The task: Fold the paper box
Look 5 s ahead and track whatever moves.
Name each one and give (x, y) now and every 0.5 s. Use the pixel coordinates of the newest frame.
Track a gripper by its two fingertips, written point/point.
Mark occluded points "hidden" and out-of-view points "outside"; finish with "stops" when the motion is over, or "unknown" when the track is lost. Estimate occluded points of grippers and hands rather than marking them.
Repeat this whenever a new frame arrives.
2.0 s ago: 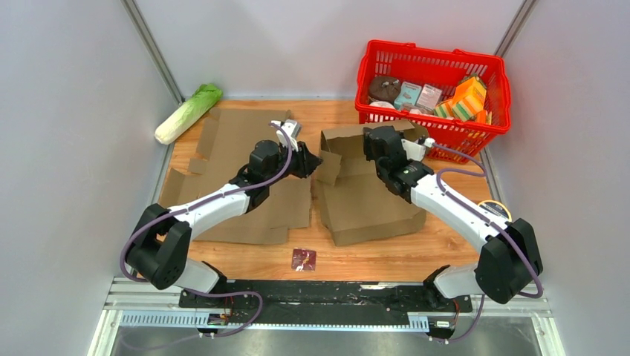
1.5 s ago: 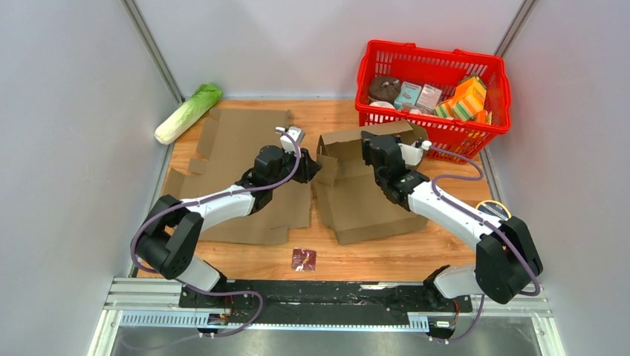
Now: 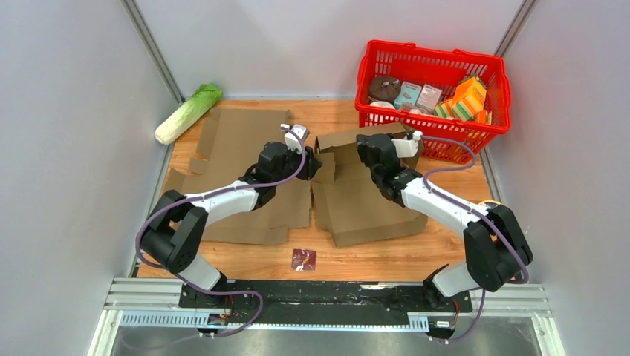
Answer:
brown cardboard box: (370, 185) (365, 187) (358, 190) (356, 192) (357, 193) (357, 194) (358, 194) (365, 191) (358, 198) (349, 205) (348, 207)
robot's left gripper: (314, 159)/(322, 163) (319, 156)/(324, 158) (316, 150)/(321, 151) (318, 148)/(325, 150) (321, 145)/(321, 145) (323, 148)/(323, 148) (321, 151)/(325, 151) (324, 151)/(324, 151) (317, 154)/(317, 154) (299, 164)/(299, 164) (297, 166)/(297, 166)
robot's right gripper: (359, 137)/(359, 137) (356, 136)/(356, 136) (355, 138)/(355, 138) (358, 140)/(358, 140) (359, 138)/(359, 139) (360, 141)/(360, 141) (360, 141)/(360, 142) (362, 141)/(362, 142) (356, 143)/(377, 157) (373, 163)/(402, 163) (373, 144)/(404, 141)

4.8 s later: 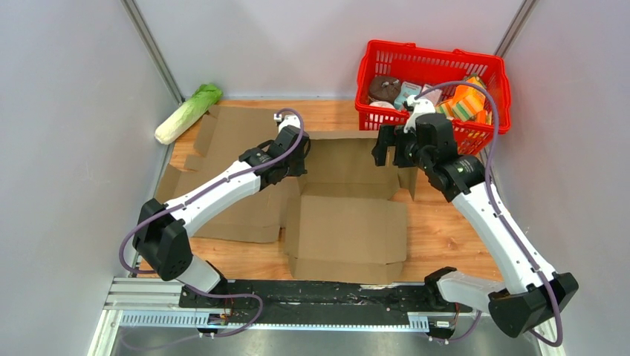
brown cardboard box: (348, 207) (348, 207) (347, 204) (345, 199) (344, 199) (335, 200) (314, 209) (311, 210) (310, 208) stops
robot's left gripper: (298, 165)/(298, 165) (298, 167)/(298, 167) (293, 162)/(293, 162) (291, 161)/(291, 161) (288, 160)/(288, 160) (282, 158)/(282, 158) (271, 161)/(271, 161) (269, 161)/(269, 161) (267, 161)/(267, 161) (257, 166)/(257, 166) (249, 169)/(249, 169)
robot's right gripper: (374, 151)/(405, 149) (353, 158)/(380, 154) (369, 173)/(399, 173) (362, 180)/(392, 180) (347, 179)/(376, 173) (426, 138)/(458, 146) (386, 145)/(394, 143) (370, 161)/(372, 152) (352, 174)/(359, 163) (331, 170)/(345, 160) (343, 157)/(357, 153)

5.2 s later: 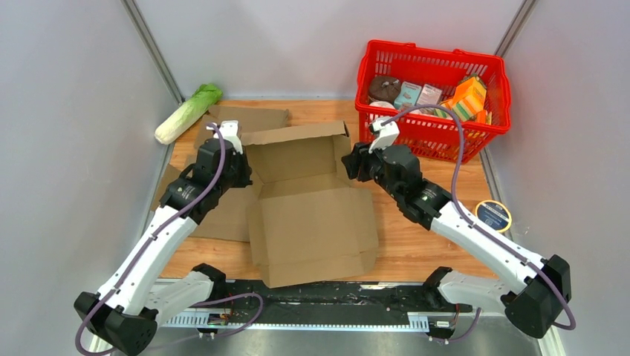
robot's left gripper: (250, 169)/(250, 169) (257, 172)/(257, 172) (263, 177)/(263, 177) (261, 172)/(261, 172) (251, 166)/(251, 166) (254, 168)/(254, 168) (256, 172)/(256, 172) (256, 176)/(256, 176) (239, 182)/(261, 181) (294, 208)/(307, 227) (310, 216)/(316, 240)
robot's right gripper: (344, 158)/(357, 155) (349, 155)/(350, 154) (352, 156)/(352, 156) (342, 175)/(372, 166) (362, 187)/(387, 183) (351, 213)/(366, 212) (354, 213)/(361, 214) (354, 216)/(355, 216) (353, 214)/(354, 215) (353, 212)/(355, 214) (355, 207)/(357, 210)

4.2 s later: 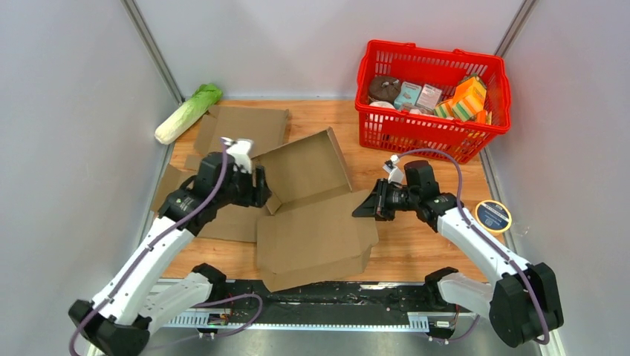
brown cardboard box: (312, 211) (312, 207) (313, 202) (314, 197) (325, 180) (318, 165) (300, 164) (302, 171) (323, 158) (339, 157) (345, 164)
flat cardboard sheet: (229, 176) (229, 176) (229, 176) (229, 176) (230, 176) (230, 177) (228, 178) (227, 179) (228, 179) (222, 180) (215, 182)
robot's left gripper: (254, 189)/(272, 193) (303, 214)/(312, 237) (318, 223)/(323, 249) (327, 239)/(329, 252) (340, 204)/(340, 204) (312, 119)/(312, 119) (286, 103)/(286, 103) (282, 104)/(282, 104) (282, 108)/(291, 94) (281, 183)/(298, 193) (298, 238)/(312, 256)
robot's right gripper: (352, 213)/(353, 214) (355, 209)/(357, 211) (355, 207)/(357, 210) (355, 207)/(357, 209) (378, 152)/(402, 160) (376, 165)/(409, 162) (336, 201)/(365, 173) (309, 160)/(340, 142) (356, 134)/(357, 133) (390, 139)/(390, 139) (387, 142)/(387, 142)

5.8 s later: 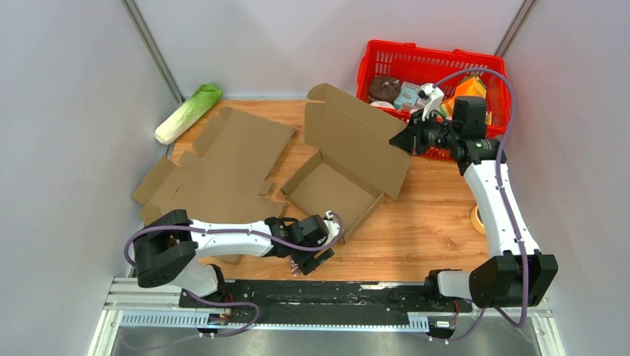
small dark red packet: (302, 263) (301, 264) (298, 268) (298, 268) (298, 268) (298, 268) (298, 268) (300, 266) (296, 255) (314, 220) (319, 206)
robot's left gripper: (301, 247)/(313, 266) (310, 250)/(316, 259) (294, 240)/(311, 255) (274, 260)/(299, 262) (283, 260)/(310, 257) (284, 262)/(310, 259) (286, 262)/(309, 260) (295, 263)/(309, 261) (287, 246)/(298, 245) (298, 172)/(324, 171) (286, 100)/(304, 105)

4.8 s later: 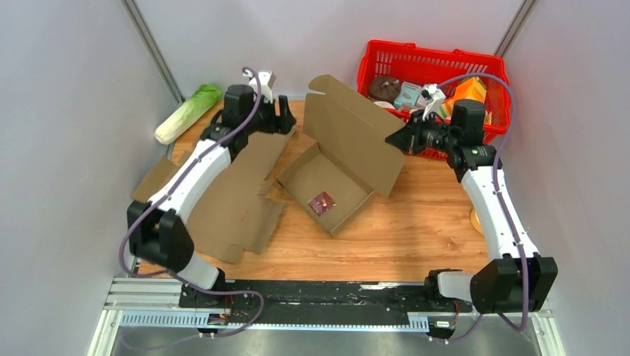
brown cardboard box: (342, 155) (341, 160) (341, 164) (342, 161) (342, 161) (341, 161) (340, 170) (340, 175) (341, 180) (346, 183) (356, 184)
small dark red packet: (321, 204) (315, 211) (319, 213) (326, 210) (331, 210) (336, 211) (331, 217) (332, 219) (333, 218) (338, 218) (344, 219)
robot's left gripper: (277, 118)/(296, 121) (310, 97)/(317, 102) (314, 110)/(314, 110) (309, 108)/(309, 108) (300, 113)/(300, 113) (296, 118)/(296, 118) (298, 127)/(299, 127) (300, 133)/(300, 133) (300, 142)/(300, 142) (307, 147)/(307, 147) (311, 147)/(311, 147)
robot's right gripper: (386, 138)/(386, 138) (384, 141)/(384, 141) (382, 137)/(395, 134) (387, 147)/(406, 146) (388, 148)/(389, 148) (388, 141)/(388, 141) (391, 154)/(393, 154) (386, 160)/(387, 160) (383, 176)/(384, 176) (387, 181)/(387, 181) (388, 182)/(389, 182)

